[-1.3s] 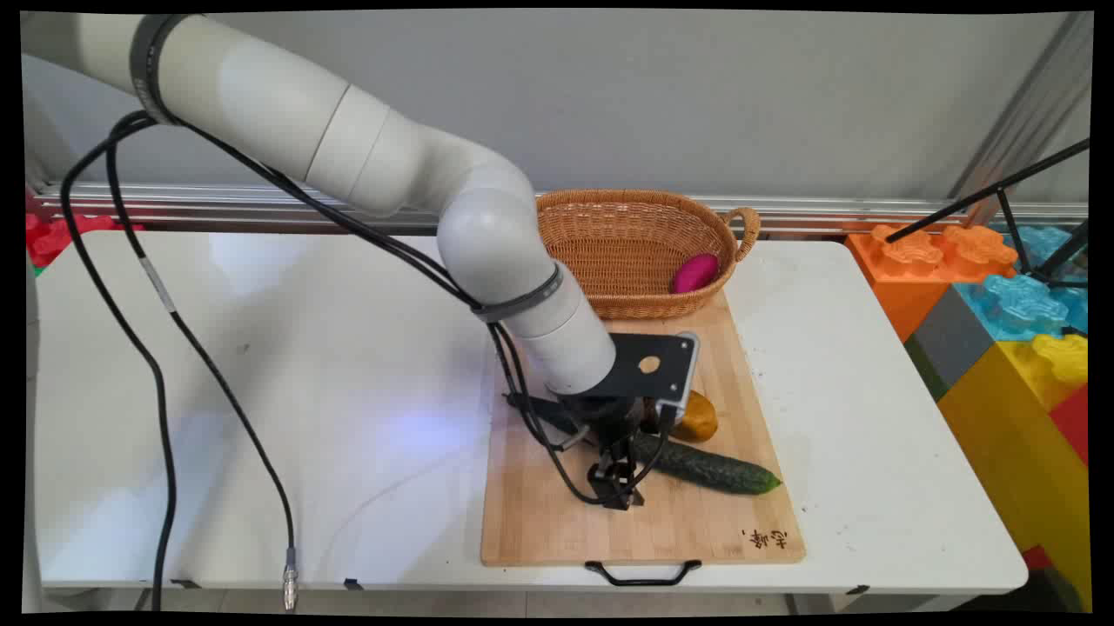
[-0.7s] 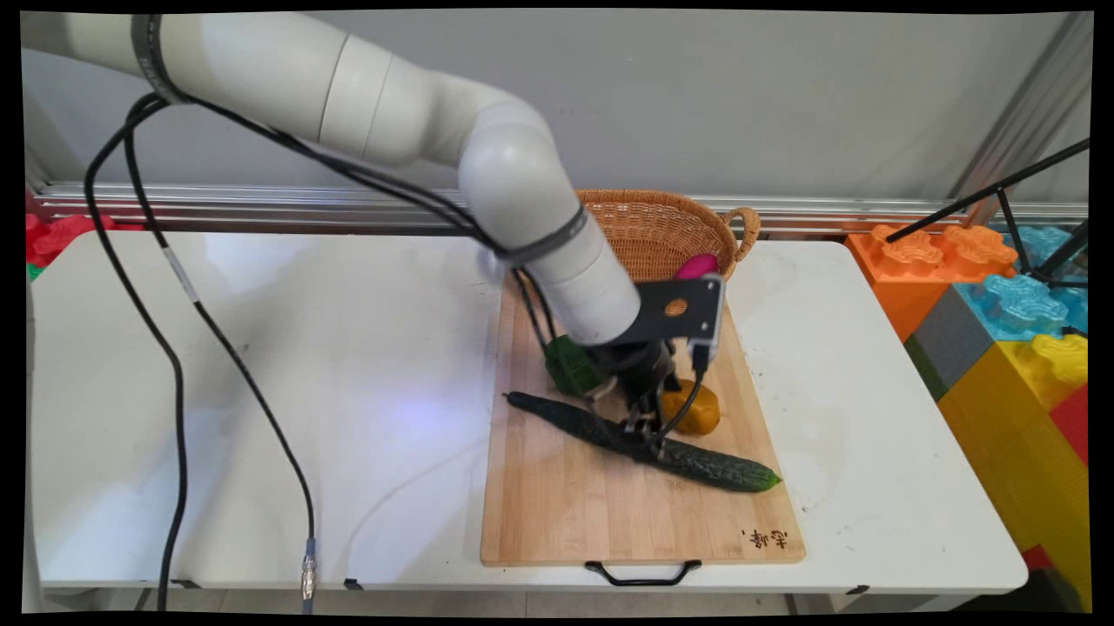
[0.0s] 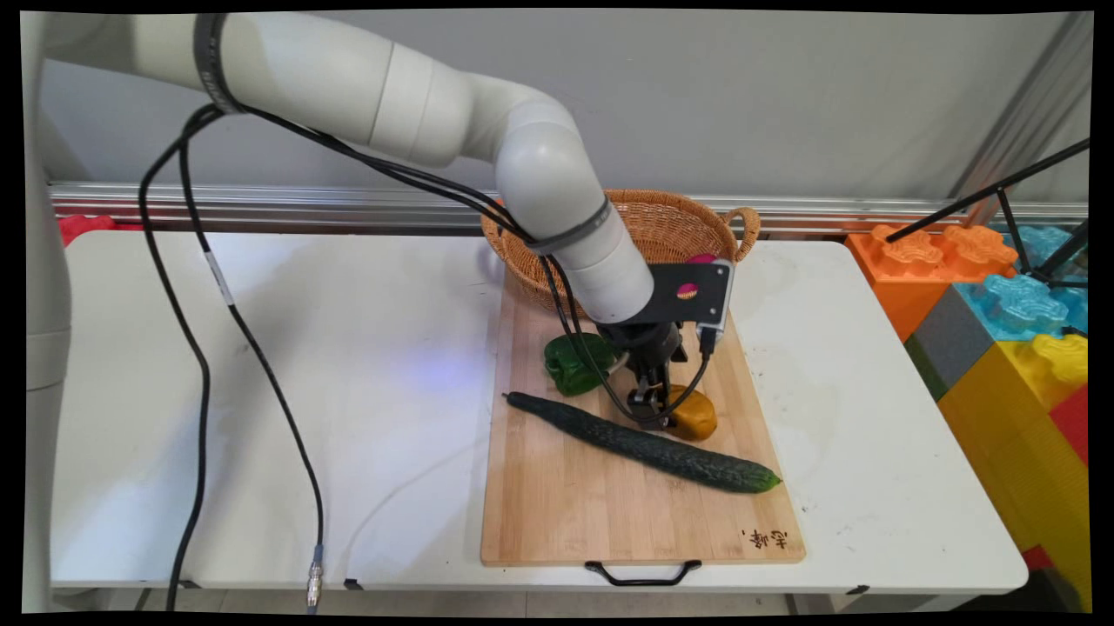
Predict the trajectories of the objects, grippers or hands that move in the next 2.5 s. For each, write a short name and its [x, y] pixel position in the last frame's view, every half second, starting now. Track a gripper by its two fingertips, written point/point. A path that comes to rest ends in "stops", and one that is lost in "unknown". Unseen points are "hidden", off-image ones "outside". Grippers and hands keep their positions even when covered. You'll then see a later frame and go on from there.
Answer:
orange-yellow toy potato: [686, 412] [691, 405] [703, 388] [719, 317] [709, 240] [684, 221]
robot gripper: [654, 428]/[654, 377] [664, 427]/[664, 382] [677, 411]/[677, 369] [702, 342]/[699, 298] [699, 268]/[693, 227] [684, 253]/[678, 210]

